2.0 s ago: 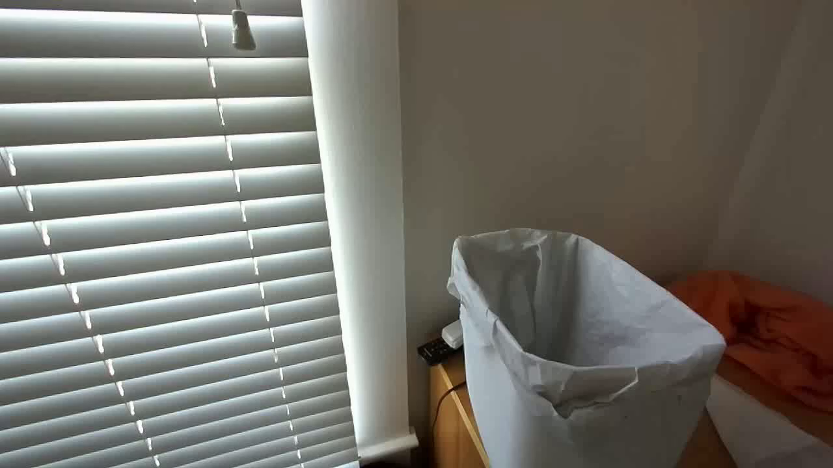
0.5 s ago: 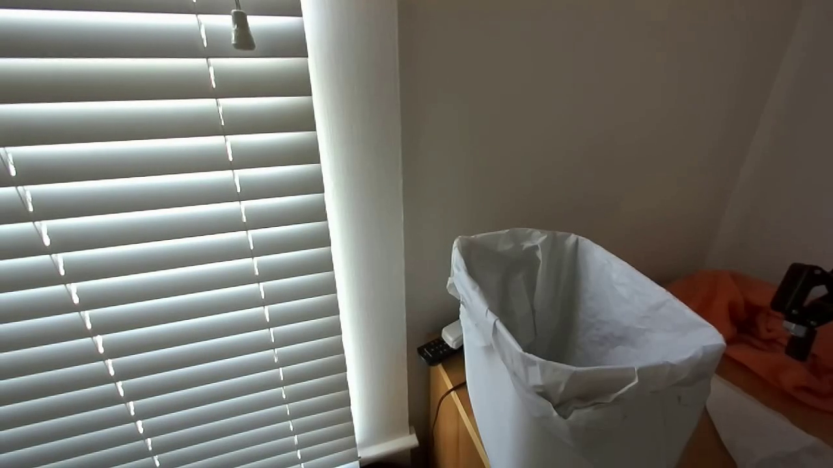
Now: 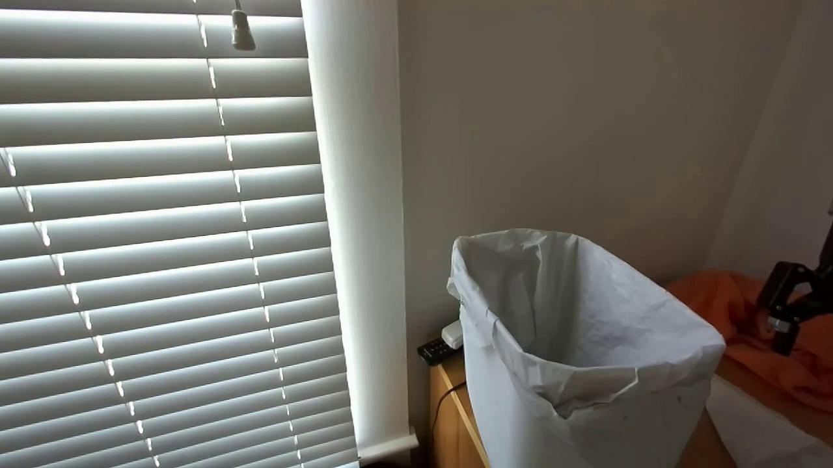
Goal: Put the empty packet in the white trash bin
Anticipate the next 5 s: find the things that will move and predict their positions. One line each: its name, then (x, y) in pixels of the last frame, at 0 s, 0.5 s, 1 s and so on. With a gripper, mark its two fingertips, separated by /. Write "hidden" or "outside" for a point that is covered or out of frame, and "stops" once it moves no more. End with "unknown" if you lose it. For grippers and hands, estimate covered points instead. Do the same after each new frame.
gripper: outside/(784, 356) (807, 387)/(722, 350) (717, 375)/(655, 338) (665, 372)/(614, 336) (658, 372)/(609, 337) (630, 373)/(585, 340) (612, 373)/(583, 351) (609, 374)/(586, 356) (612, 382)/(571, 349) (595, 378)/(577, 363) (593, 365)/(592, 365)

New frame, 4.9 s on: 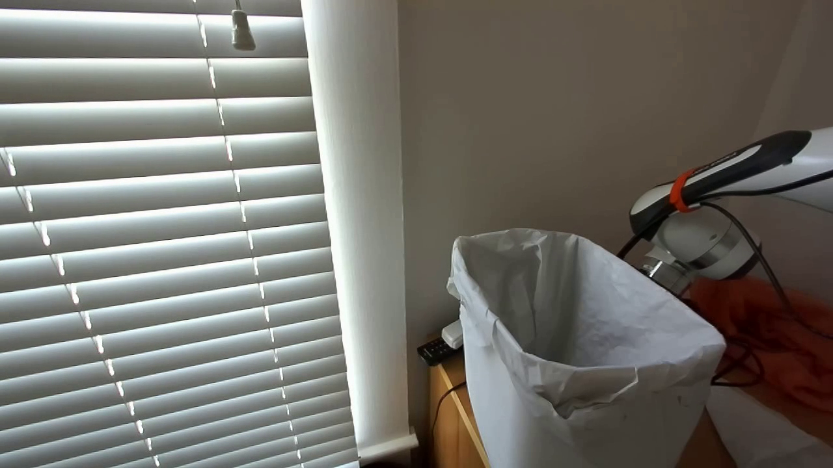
orange snack packet: hidden hidden hidden hidden hidden (665, 244) (666, 218) (666, 192) (657, 149) (629, 157) (599, 223)
gripper: (591, 367)/(590, 367) (625, 345)/(624, 344) (649, 328)/(648, 328) (653, 323)/(652, 323) (687, 276)/(686, 275) (698, 235)/(698, 235) (702, 189)/(701, 189) (699, 188)/(699, 187) (683, 146)/(682, 145) (651, 149)/(650, 148) (627, 187)/(626, 186)

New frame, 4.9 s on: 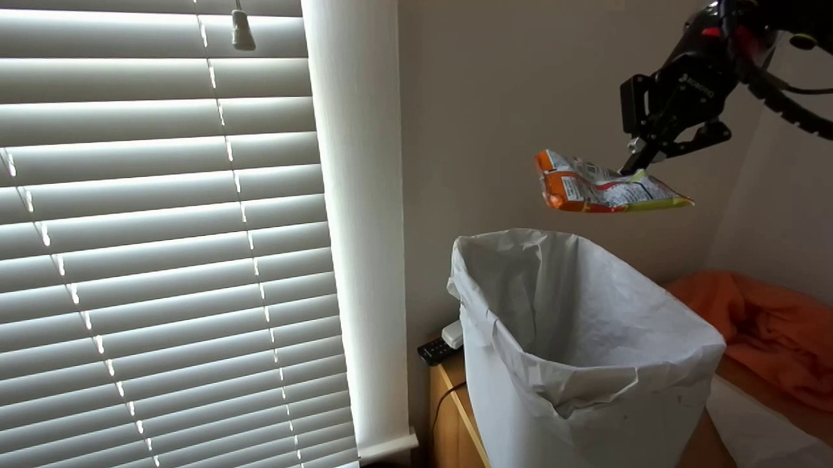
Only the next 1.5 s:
orange snack packet: (608, 186) (575, 324) (564, 346) (554, 361)
gripper: (632, 177)/(631, 177) (636, 204)/(611, 189) (654, 197)/(595, 161) (664, 150)/(605, 114)

